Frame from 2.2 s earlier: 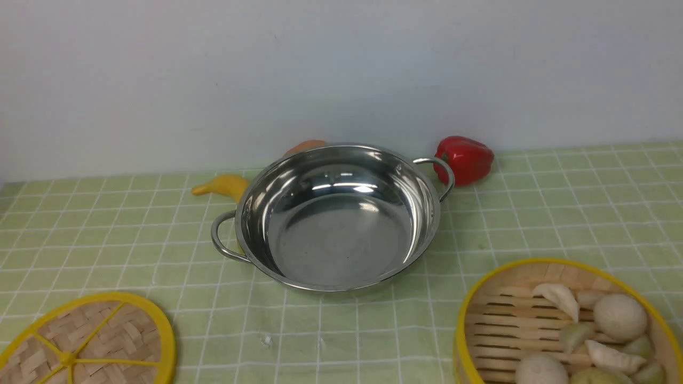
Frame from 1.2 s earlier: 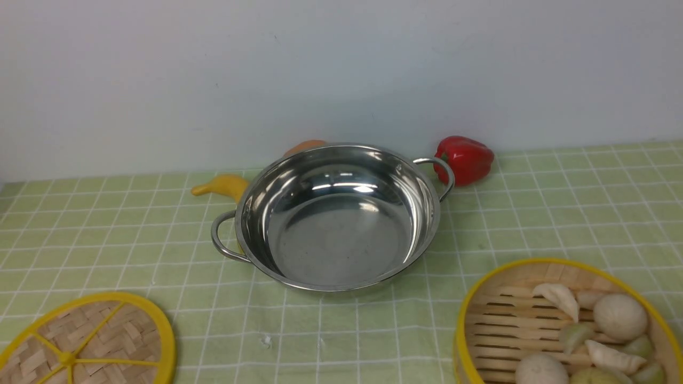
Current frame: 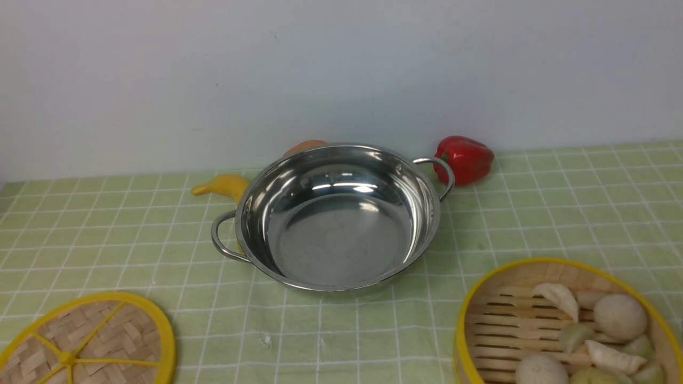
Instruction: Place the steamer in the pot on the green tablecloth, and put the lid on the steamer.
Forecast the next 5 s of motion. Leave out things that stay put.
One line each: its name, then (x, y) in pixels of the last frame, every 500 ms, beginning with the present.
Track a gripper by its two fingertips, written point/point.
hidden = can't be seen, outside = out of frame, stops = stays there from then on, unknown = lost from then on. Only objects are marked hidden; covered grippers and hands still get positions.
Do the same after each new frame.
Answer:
bamboo steamer basket with dumplings: (571, 345) (571, 345) (571, 345) (571, 345) (564, 322) (532, 210) (465, 196) (390, 206) (344, 214) (341, 218) (339, 220)
robot's right gripper: outside (532, 351)/(546, 334) (460, 382)/(477, 369) (470, 374)/(489, 361) outside (501, 286)/(506, 281) (350, 244)/(351, 237) (339, 265)/(339, 258) (354, 280)/(354, 274) (352, 279)/(350, 250) (343, 234)/(350, 195)

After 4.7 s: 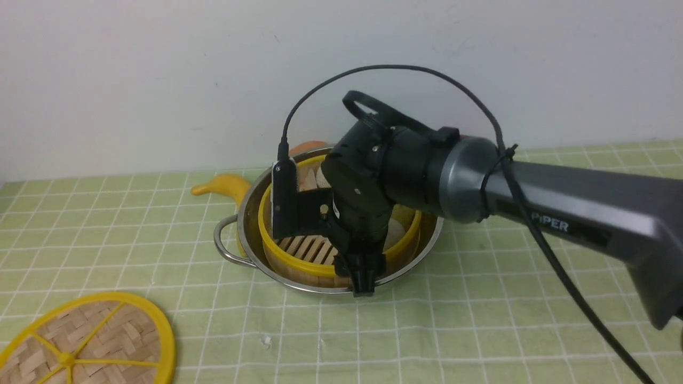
robot's left gripper: outside outside outside outside outside outside outside outside outside outside outside/(15, 342)
robot's right gripper: (355, 270)/(355, 232) (326, 158)/(339, 134) outside (452, 104)/(454, 103) outside outside outside outside outside stops

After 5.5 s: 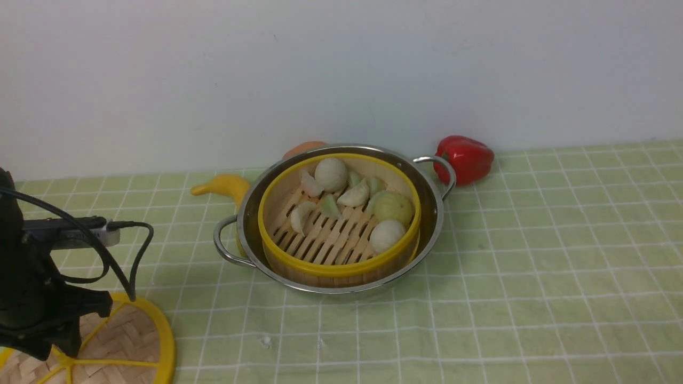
woven lid with yellow rim: (79, 362) (79, 362) (79, 362) (79, 362) (81, 351) (83, 345) (85, 346) (85, 346) (85, 346) (155, 173) (305, 163)
robot's left gripper: (48, 348)/(72, 346) (50, 343)/(73, 342) (56, 362)/(79, 361) (59, 366)/(70, 365) (61, 345)/(71, 345) (63, 340)/(73, 340) (67, 343)/(77, 343) (60, 339)/(89, 338) (69, 336)/(80, 336) (105, 135)/(115, 136) (289, 139)/(295, 146)

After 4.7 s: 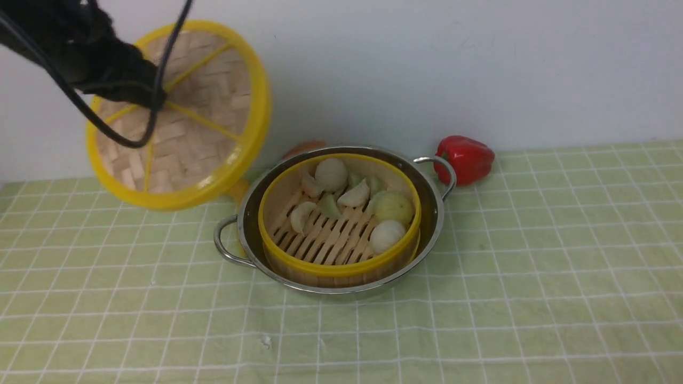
woven lid with yellow rim: (178, 115) (315, 167) (334, 181) (333, 197) (333, 196) (336, 206) (339, 207) stops
robot's left gripper: (156, 97)/(165, 100) (309, 147)/(314, 155) (321, 163)/(327, 170) (324, 175)/(329, 182) (329, 172)/(334, 179) (331, 176)/(336, 183) (336, 183)/(341, 190) (330, 168)/(344, 188) (276, 23)/(318, 59) (275, 15)/(313, 43) (56, 208)/(104, 226)

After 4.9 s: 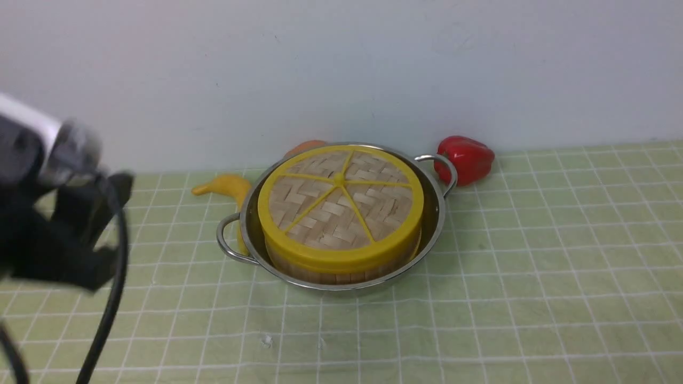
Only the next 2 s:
robot's left gripper: (83, 167)/(129, 187) outside/(35, 366) outside outside outside

